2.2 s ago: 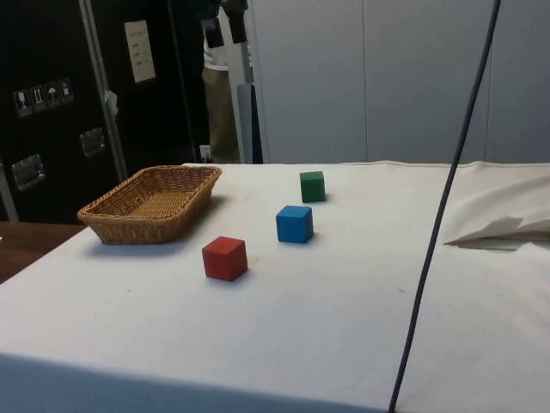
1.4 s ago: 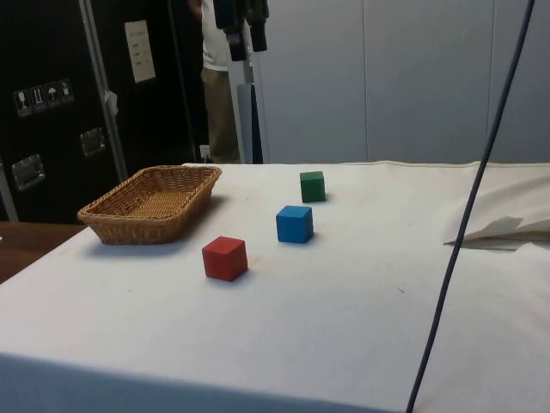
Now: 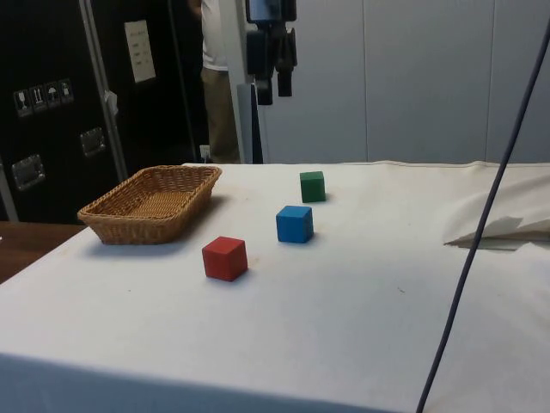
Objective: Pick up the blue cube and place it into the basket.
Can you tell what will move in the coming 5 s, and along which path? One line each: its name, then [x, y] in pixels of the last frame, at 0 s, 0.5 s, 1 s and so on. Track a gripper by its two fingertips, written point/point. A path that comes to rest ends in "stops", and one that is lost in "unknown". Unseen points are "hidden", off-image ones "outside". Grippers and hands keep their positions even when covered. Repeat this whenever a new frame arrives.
black robot gripper: [266, 103]/[285, 95] [267, 137]/[287, 126] [272, 158]/[290, 144] [276, 179]/[293, 163] [281, 196]/[295, 178] [284, 204]/[299, 186] [288, 219]/[304, 199] [287, 223]/[302, 204] [287, 227]/[300, 209] [286, 230]/[299, 212] [284, 226]/[297, 207]

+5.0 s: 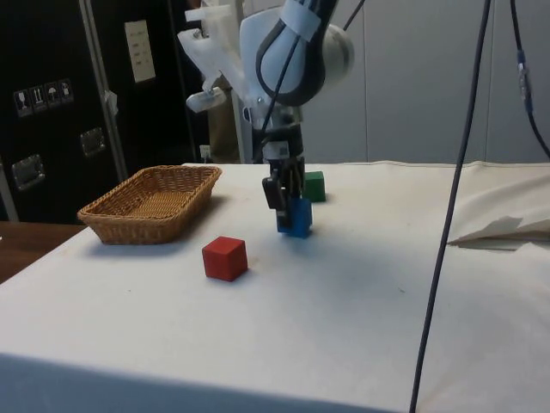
blue cube: [294, 218] [285, 186] [268, 169] [252, 152] [235, 135] [208, 132] [183, 132] [166, 141] [152, 154] [148, 178] [150, 198]
black robot gripper: [284, 226]/[297, 207] [276, 195]/[288, 178] [258, 178]/[271, 161] [241, 160]/[254, 145] [223, 143]/[237, 128] [197, 139]/[211, 125] [173, 140]/[188, 125] [156, 150]/[171, 134] [141, 163]/[157, 146] [137, 188]/[153, 170] [138, 206]/[155, 187]

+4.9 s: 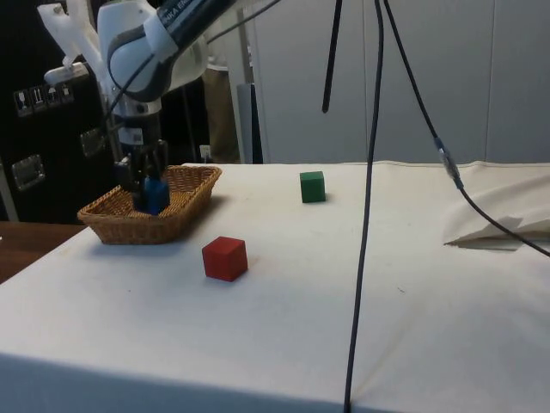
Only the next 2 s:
black robot gripper: [139, 207]/[156, 188] [135, 202]/[155, 182] [130, 197]/[155, 177] [126, 188]/[154, 169] [123, 166]/[152, 148]

